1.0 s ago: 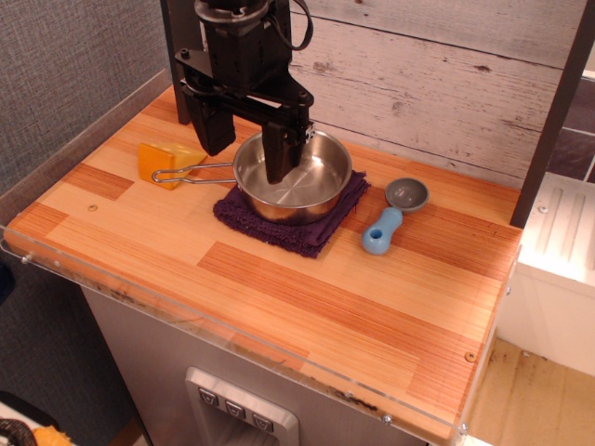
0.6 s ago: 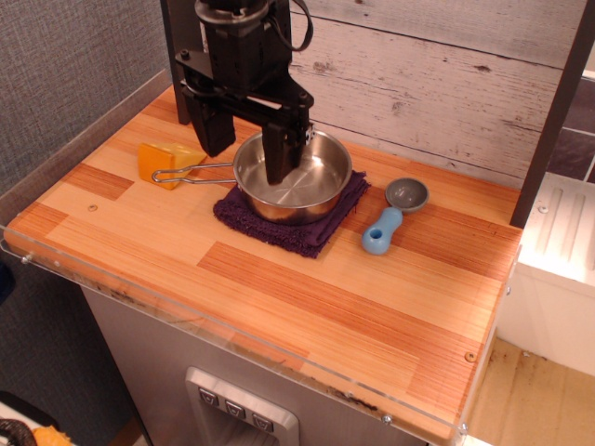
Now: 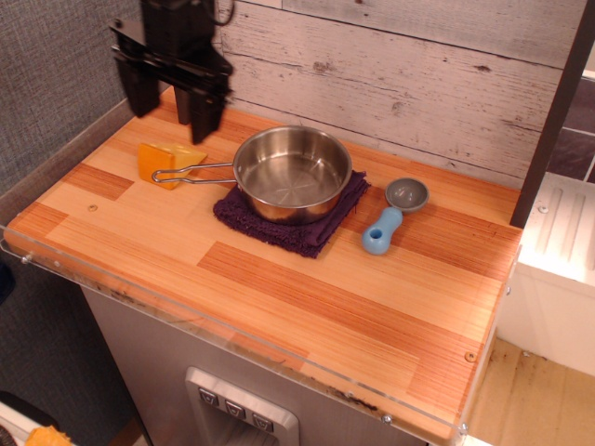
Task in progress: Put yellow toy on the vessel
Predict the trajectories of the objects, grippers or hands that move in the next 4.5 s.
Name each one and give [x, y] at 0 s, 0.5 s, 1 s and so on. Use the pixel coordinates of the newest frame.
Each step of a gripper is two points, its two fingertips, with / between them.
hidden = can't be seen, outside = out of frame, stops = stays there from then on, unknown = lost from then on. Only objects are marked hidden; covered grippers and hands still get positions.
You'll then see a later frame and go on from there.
yellow toy cheese wedge: [167, 163] [167, 163] [167, 163] [167, 163] [170, 160] [189, 122] [272, 111] [302, 164] [286, 186] [286, 186]
black robot gripper: [144, 112]/[200, 140] [109, 119]/[164, 142] [116, 143]/[171, 163] [123, 159]/[177, 177] [130, 163]/[178, 178] [148, 128]/[196, 145] [230, 115]/[281, 137] [261, 162]/[308, 185] [248, 165]/[301, 188] [231, 144]/[291, 170]

